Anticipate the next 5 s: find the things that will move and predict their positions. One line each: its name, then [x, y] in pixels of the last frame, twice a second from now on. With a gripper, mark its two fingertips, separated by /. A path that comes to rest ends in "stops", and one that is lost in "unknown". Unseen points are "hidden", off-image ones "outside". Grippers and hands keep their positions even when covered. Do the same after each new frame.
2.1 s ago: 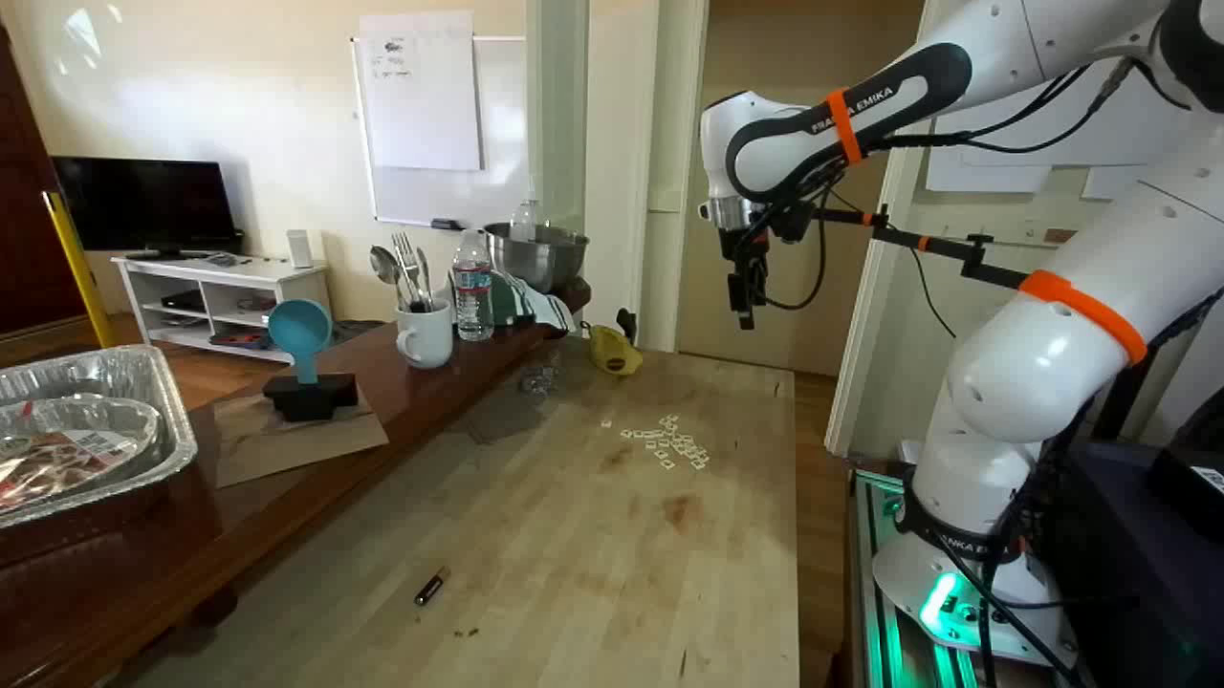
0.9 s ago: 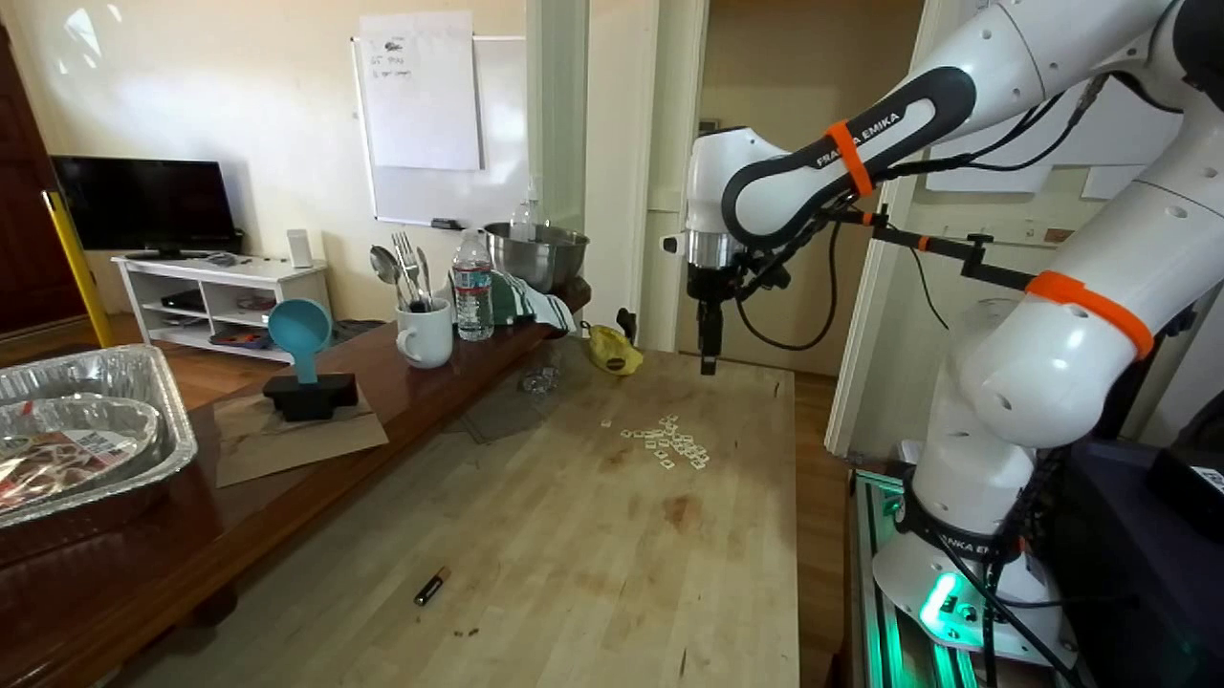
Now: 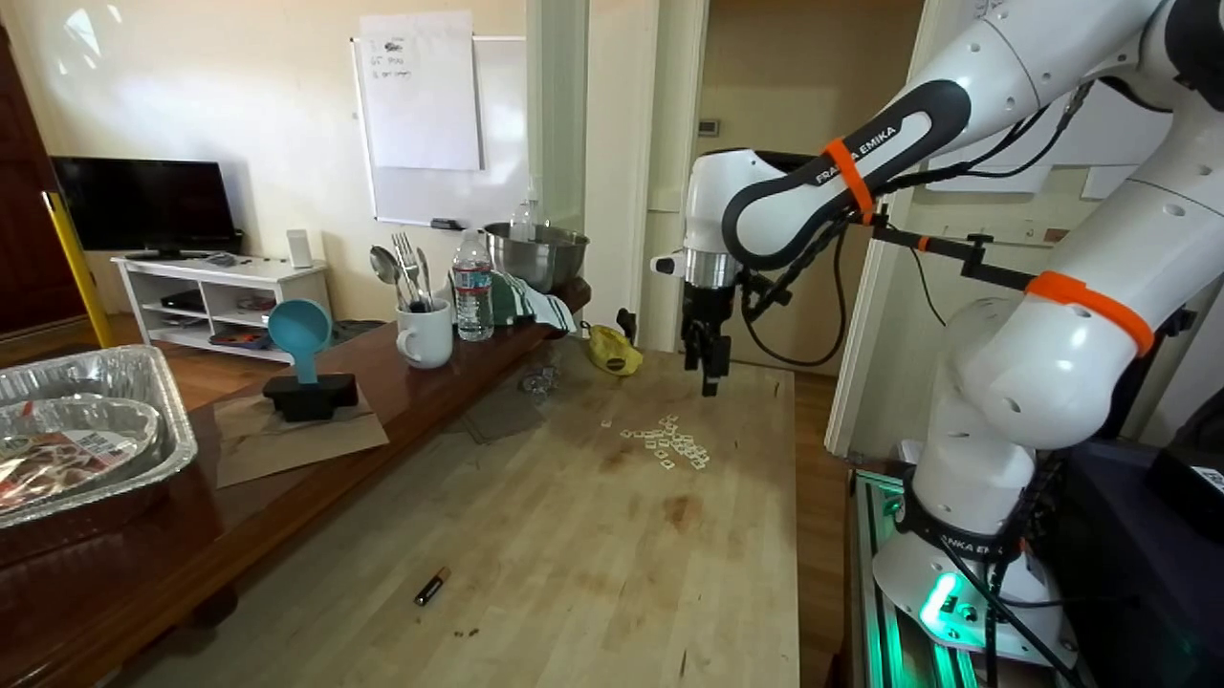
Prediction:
gripper: [691, 370]/[709, 394] [679, 394]/[687, 407] [660, 406]/[660, 406] [658, 408]/[658, 408] [656, 404]/[659, 412] [651, 398]/[658, 420] [647, 398]/[654, 427] [650, 418]/[654, 438] [660, 438]/[661, 441] [666, 452]/[667, 452] [663, 460]/[663, 461]

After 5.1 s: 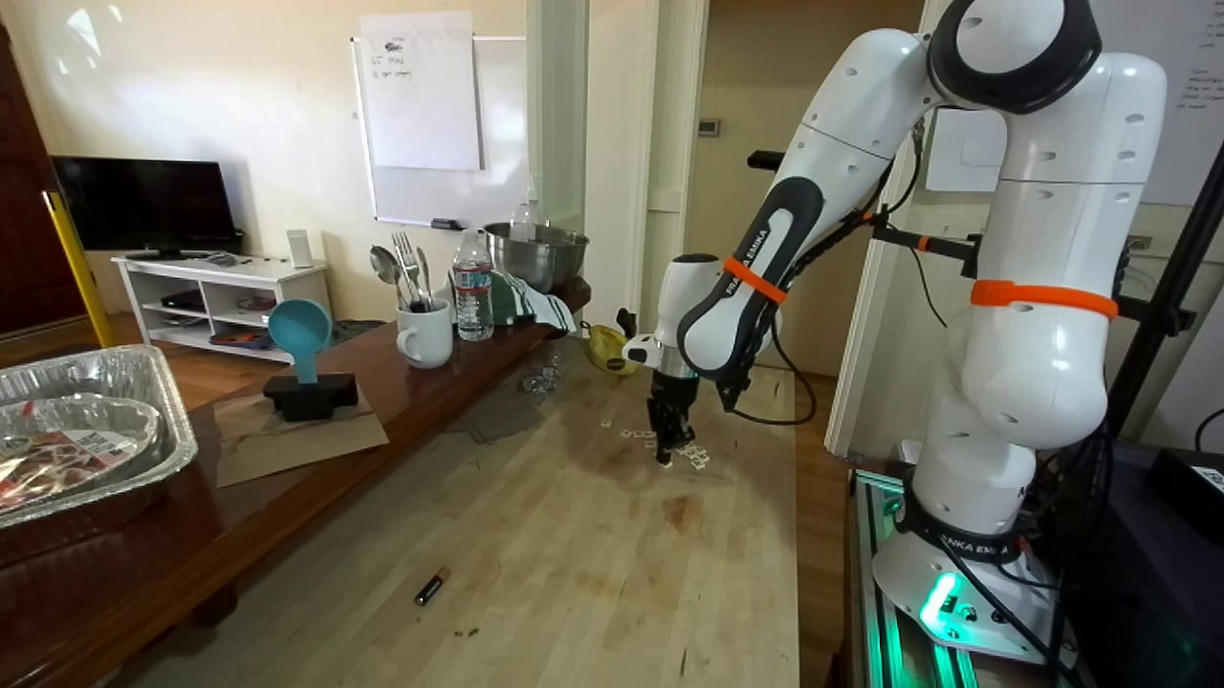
white letter tile: [667, 464] [662, 463] [645, 461] [624, 461] [614, 462] stops
gripper: [662, 460]/[662, 460] [659, 458]/[659, 458] [643, 457]/[644, 457] [621, 456]/[621, 456] [606, 458]/[606, 459] [604, 459]/[604, 459] [600, 437]/[600, 438] [634, 462]/[634, 462] [663, 449]/[663, 449] stops

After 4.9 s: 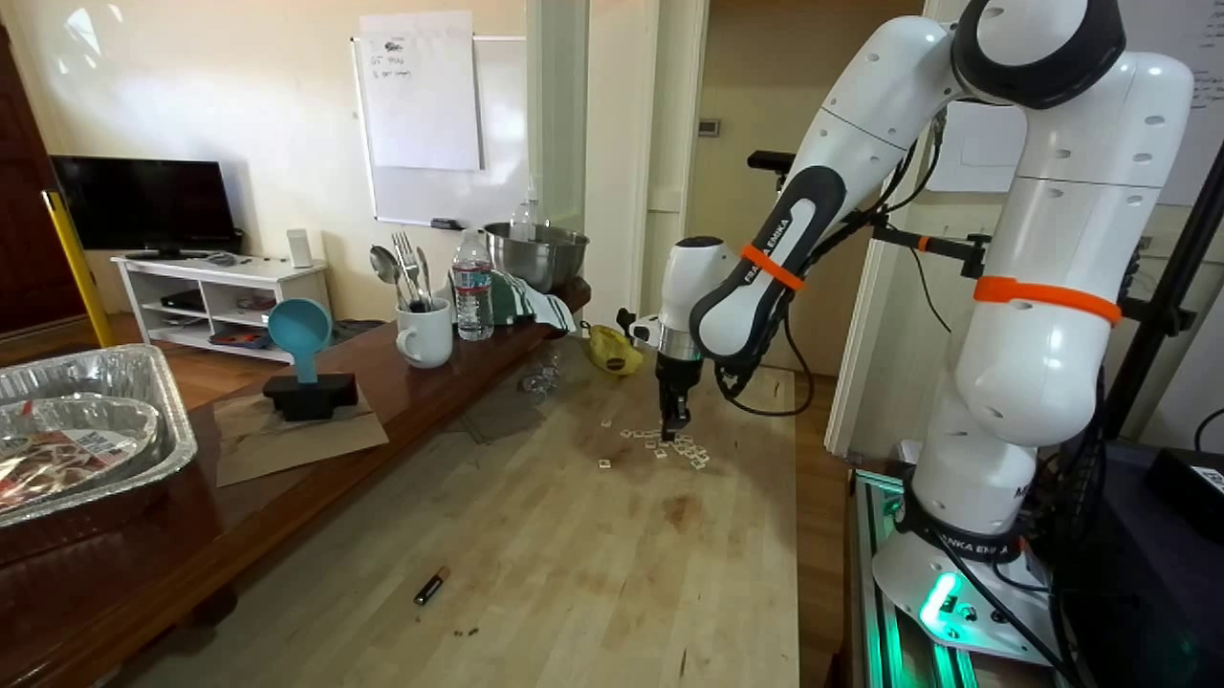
gripper: [667, 439]/[667, 439] [662, 447]/[662, 447] [655, 448]/[655, 448] [654, 448]/[654, 448] [647, 443]/[647, 443] stops

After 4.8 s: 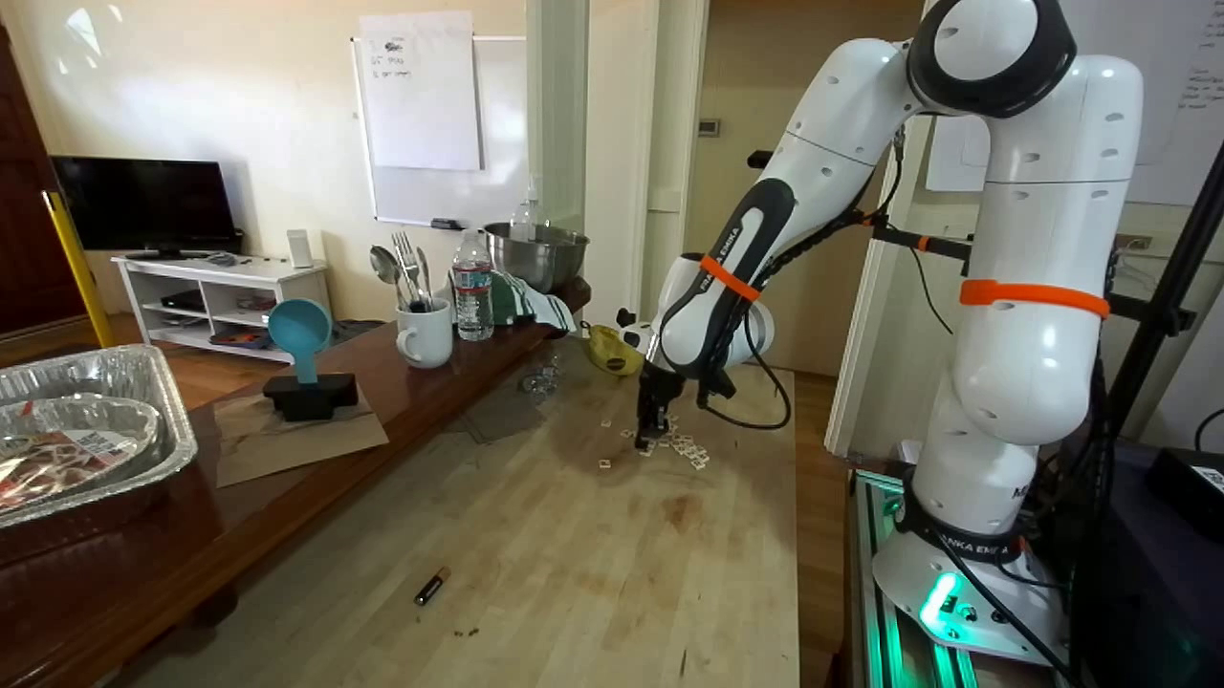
white letter tile: [645, 451] [642, 451] [634, 445] [621, 440] [609, 440] [603, 444] stops
gripper: [640, 447]/[640, 447] [641, 451]/[641, 451] [636, 447]/[636, 447] [620, 435]/[619, 435] [602, 434]/[602, 434] [597, 439]/[597, 439] [597, 443]/[597, 443] [604, 441]/[604, 441] [604, 434]/[604, 434] [605, 436]/[605, 437] [621, 445]/[621, 445]

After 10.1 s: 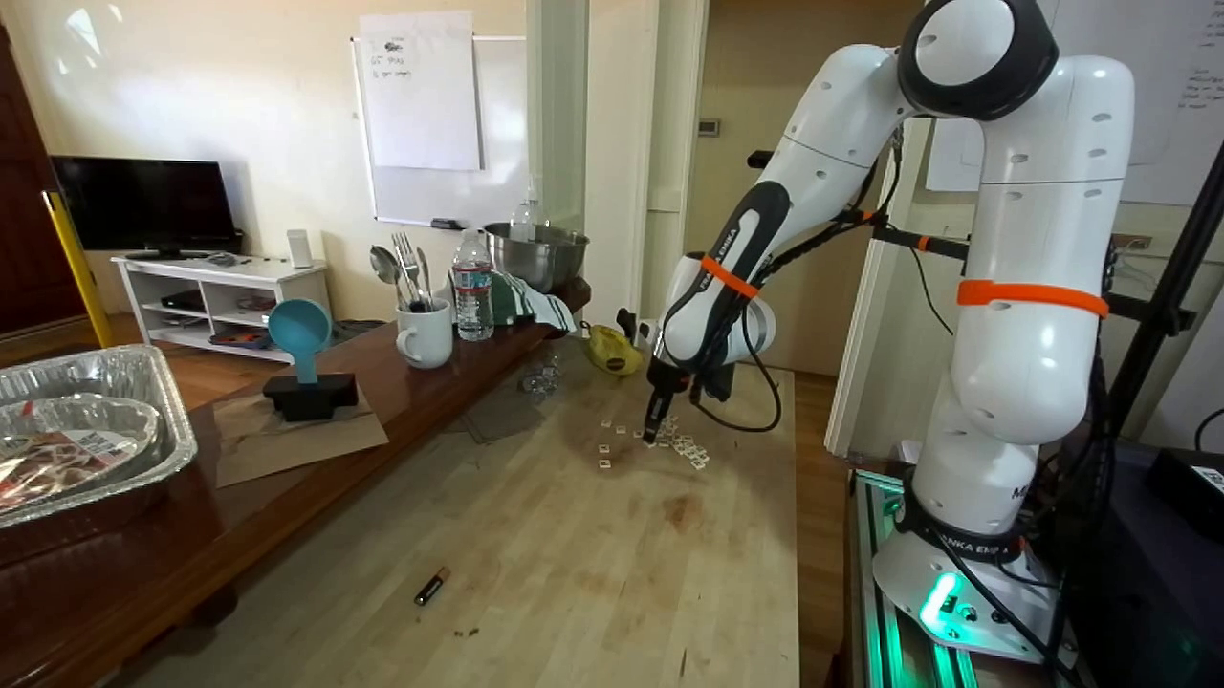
white letter tile: [648, 443] [638, 442] [627, 441] [616, 441] [609, 441] [605, 441] [601, 443] stops
gripper: [648, 439]/[648, 440] [638, 438]/[638, 439] [623, 437]/[623, 437] [614, 436]/[614, 437] [608, 437]/[608, 437] [602, 439]/[602, 439] [600, 441]/[600, 441] [599, 441]/[599, 442] stops

